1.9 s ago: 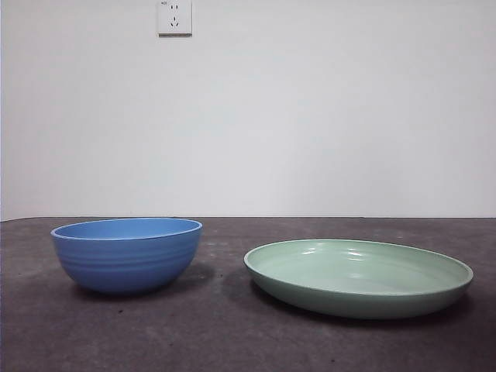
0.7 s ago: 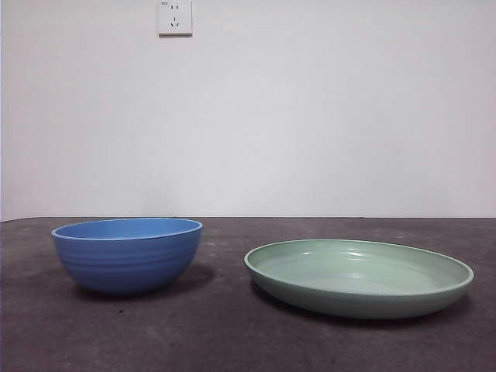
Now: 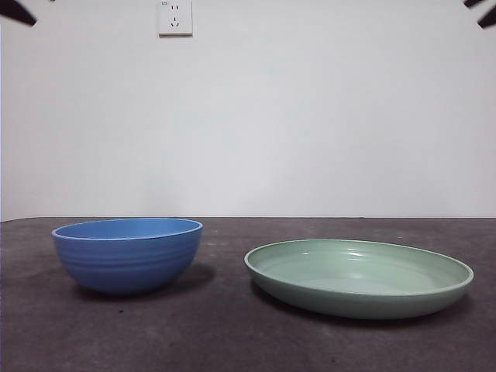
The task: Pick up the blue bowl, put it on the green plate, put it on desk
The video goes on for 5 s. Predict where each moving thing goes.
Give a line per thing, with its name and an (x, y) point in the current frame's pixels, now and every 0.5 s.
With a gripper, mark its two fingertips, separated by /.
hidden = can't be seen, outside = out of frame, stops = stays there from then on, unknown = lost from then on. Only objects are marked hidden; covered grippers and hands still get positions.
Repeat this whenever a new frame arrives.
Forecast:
blue bowl: (126, 256) (126, 256) (126, 256) (126, 256) (126, 256) (126, 256) (120, 255) (123, 251) (190, 176) (280, 187) (339, 226)
left gripper: (35, 23)/(53, 1) (21, 40)/(40, 1) (11, 106)/(79, 40) (19, 198)/(93, 156) (30, 254)/(108, 223) (44, 266)/(100, 245) (56, 259)/(78, 252) (66, 248)/(77, 246) (131, 166)/(142, 164) (218, 178)/(228, 176) (273, 213)/(284, 211)

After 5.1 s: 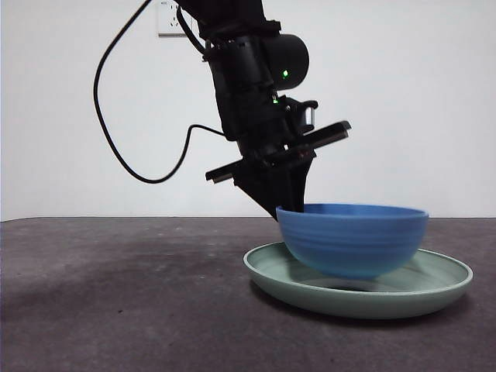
blue bowl: (352, 240) (351, 253) (351, 253) (351, 253) (351, 253) (351, 253) (351, 253) (351, 253) (343, 246) (266, 227) (224, 251)
green plate: (358, 278) (358, 278) (358, 278) (358, 278) (358, 278) (358, 278) (358, 278) (358, 278) (353, 273) (273, 256) (230, 281)
left gripper: (285, 226)/(295, 225) (278, 239)/(321, 228) (241, 116)/(310, 81) outside outside outside outside outside outside outside outside
right gripper: outside outside outside outside outside outside (444, 229)/(484, 246) (431, 267)/(453, 273) (419, 258)/(430, 261) (350, 238)/(358, 240) (315, 260)/(327, 264)

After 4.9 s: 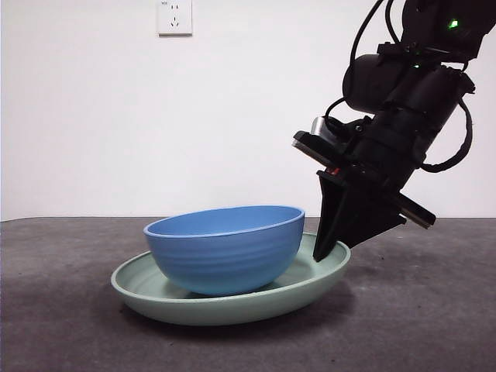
blue bowl: (225, 250) (222, 263) stops
green plate: (231, 279) (225, 294) stops
right gripper: (317, 260)/(325, 261) (300, 257)/(342, 280) (332, 145)/(394, 172) outside outside outside outside outside outside outside outside

